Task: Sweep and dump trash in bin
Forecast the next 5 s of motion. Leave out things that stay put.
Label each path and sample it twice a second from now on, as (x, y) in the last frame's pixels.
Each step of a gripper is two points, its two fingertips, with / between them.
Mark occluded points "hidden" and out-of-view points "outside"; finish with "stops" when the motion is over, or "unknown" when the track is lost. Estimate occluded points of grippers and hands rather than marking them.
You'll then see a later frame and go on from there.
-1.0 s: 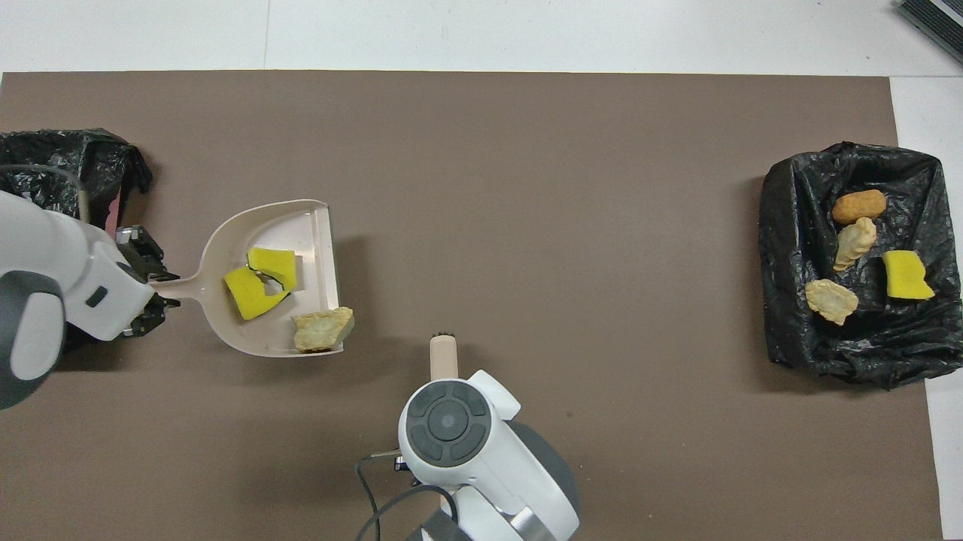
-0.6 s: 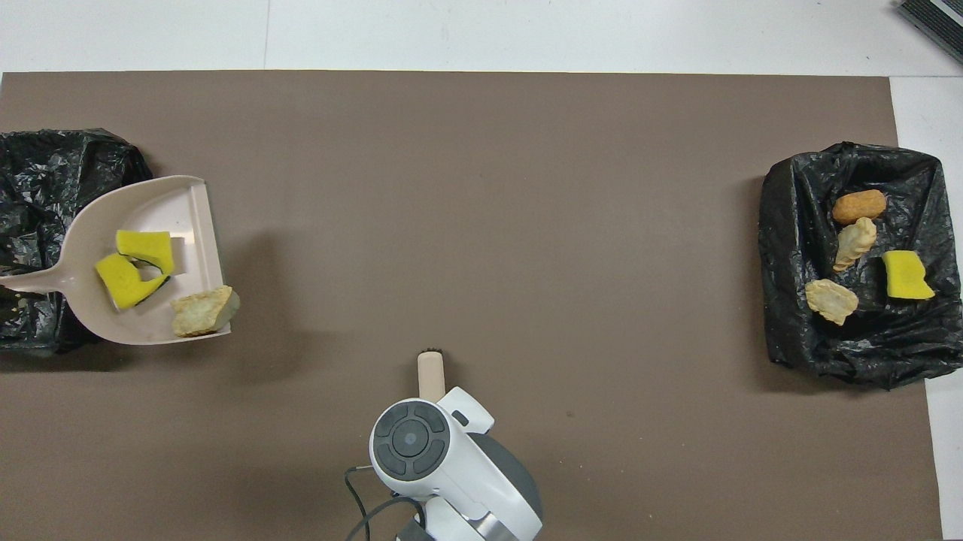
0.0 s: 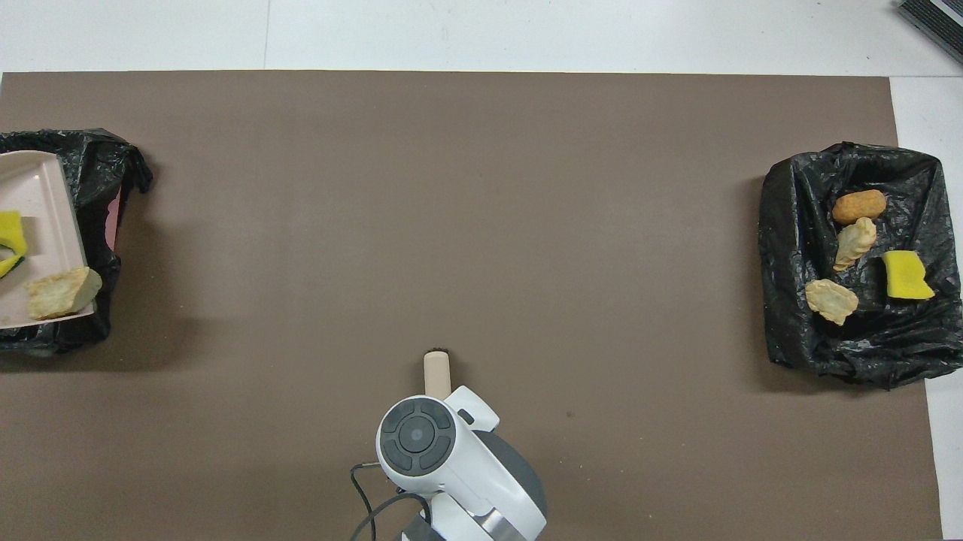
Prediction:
beige dustpan: (8, 242) (0, 236) hidden hidden hidden hidden (6, 206) (194, 190) (326, 181) (403, 180) (429, 187)
tan food chunk: (63, 292) (4, 291) (27, 313) stops
robot's left gripper: outside outside outside outside outside outside outside (116, 238)/(101, 220) (292, 242)/(272, 233) (401, 241)/(381, 238) (435, 245)/(415, 245)
robot's right gripper: (450, 471)/(435, 472) (461, 463)/(409, 463) (534, 409)/(462, 411) (643, 314)/(568, 329) (793, 263)/(717, 287) (910, 250)/(827, 257) (898, 258)/(817, 258) stops

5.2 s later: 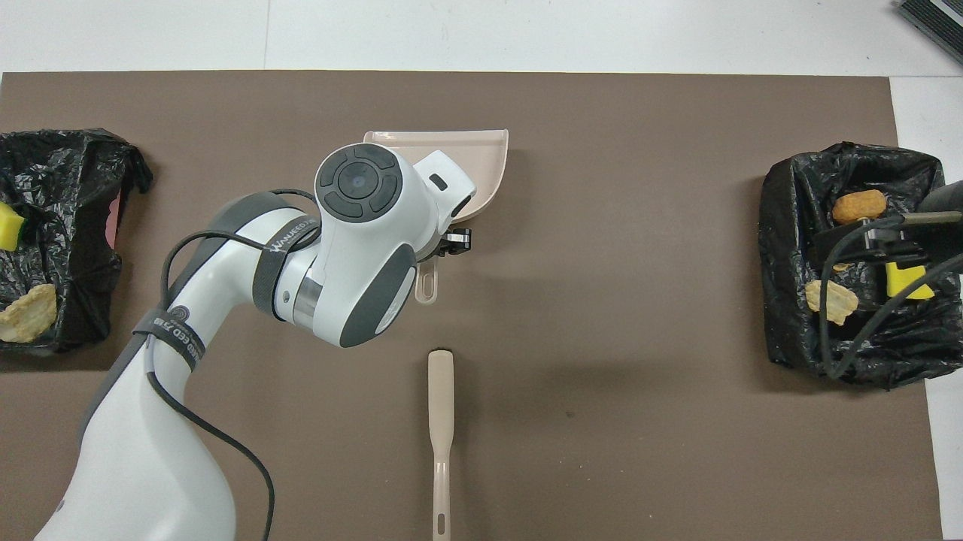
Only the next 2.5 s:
beige dustpan: (436, 191) (448, 216) stops
robot's left gripper: (439, 246)/(420, 246) (452, 263)/(429, 262) (461, 256)/(404, 255) (336, 210)/(267, 209) (169, 234)/(85, 225) (115, 246)/(24, 236)

